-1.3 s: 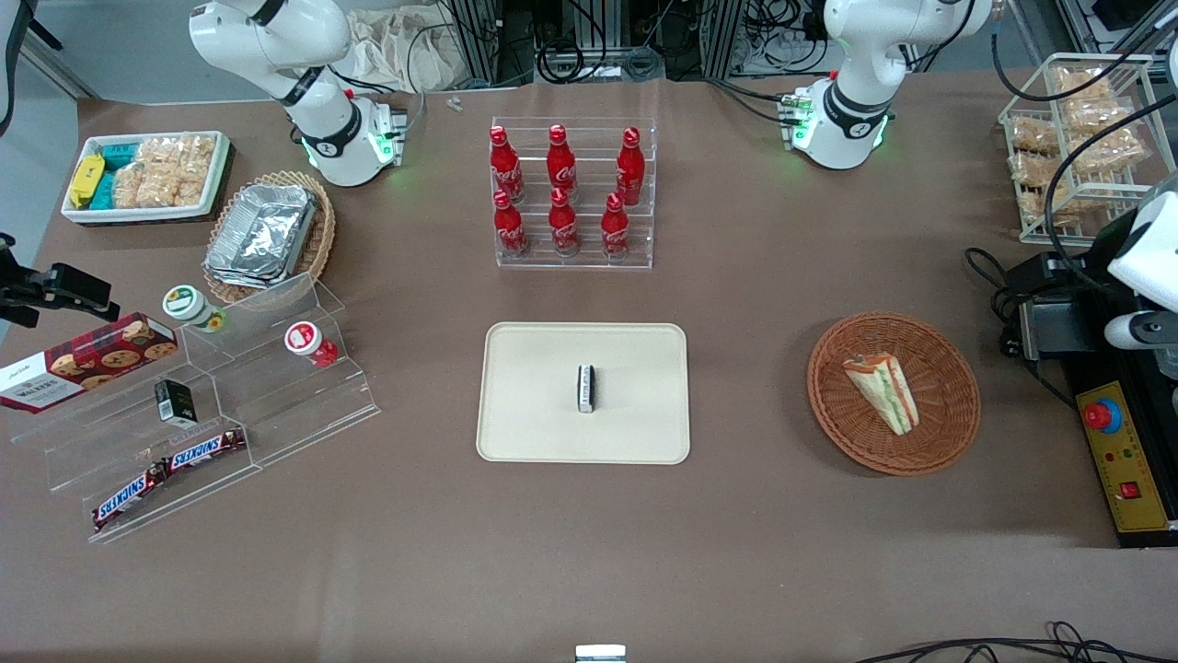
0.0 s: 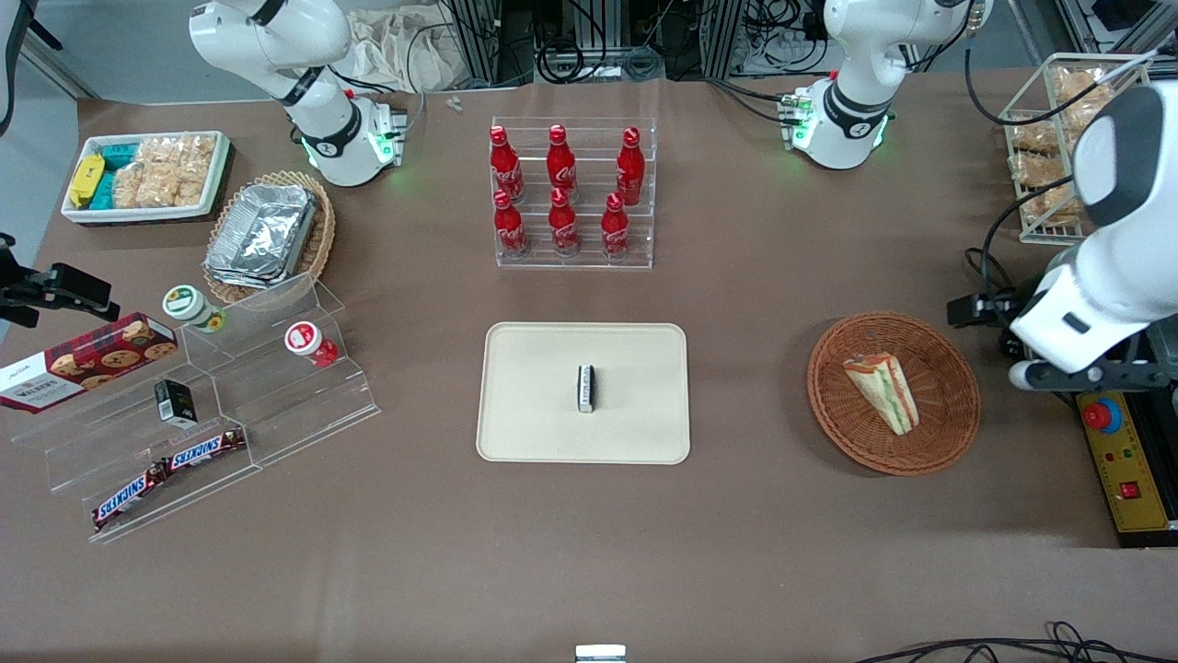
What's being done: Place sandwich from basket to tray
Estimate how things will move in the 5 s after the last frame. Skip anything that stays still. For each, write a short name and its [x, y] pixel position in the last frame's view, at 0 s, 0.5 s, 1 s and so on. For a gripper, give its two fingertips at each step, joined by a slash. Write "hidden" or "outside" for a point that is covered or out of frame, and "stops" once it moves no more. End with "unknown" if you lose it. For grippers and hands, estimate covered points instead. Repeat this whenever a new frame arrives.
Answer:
wrapped triangular sandwich: [885, 390] [885, 390] [885, 390] [887, 387] [888, 382] [879, 375] [855, 365] [841, 359] hidden hidden hidden
right gripper: [1034, 346]/[1034, 376] [967, 374]/[970, 403] [930, 389]/[943, 413] [915, 392]/[931, 402] [903, 392]/[922, 387] [887, 388]/[907, 373] [865, 378]/[885, 363] [810, 375]/[832, 363] [714, 380]/[738, 375] [642, 385]/[669, 385] [654, 381]/[689, 381]

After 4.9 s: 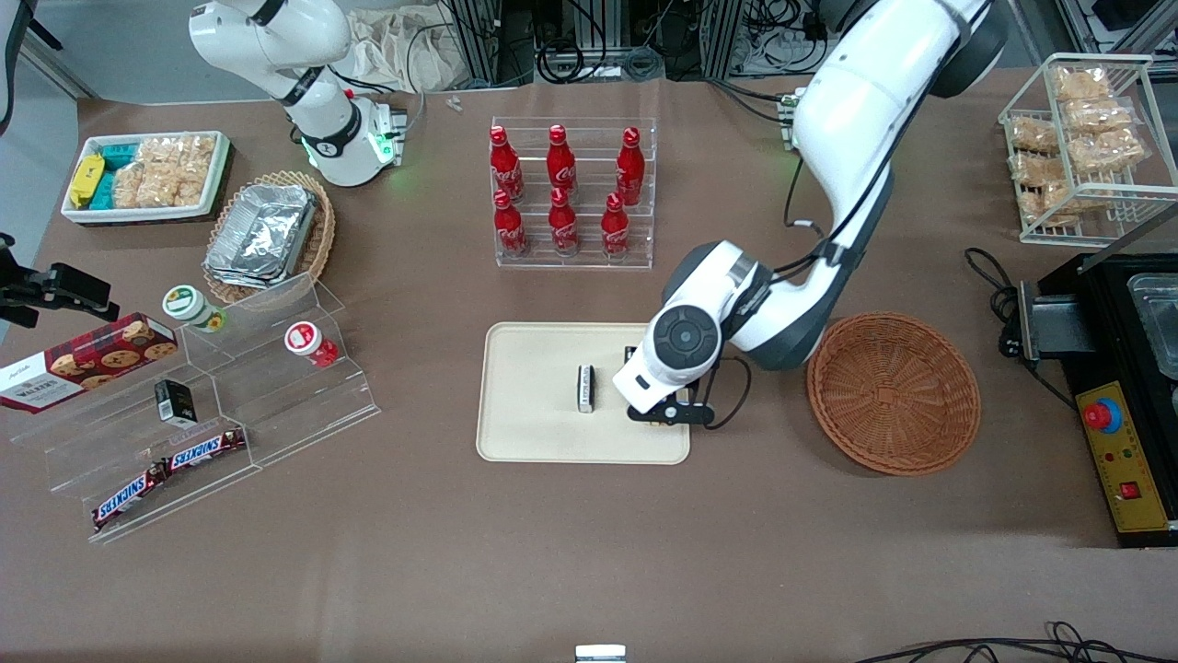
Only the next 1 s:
right gripper: [639, 383]/[674, 383] [751, 371]/[785, 371] [957, 346]/[990, 346]

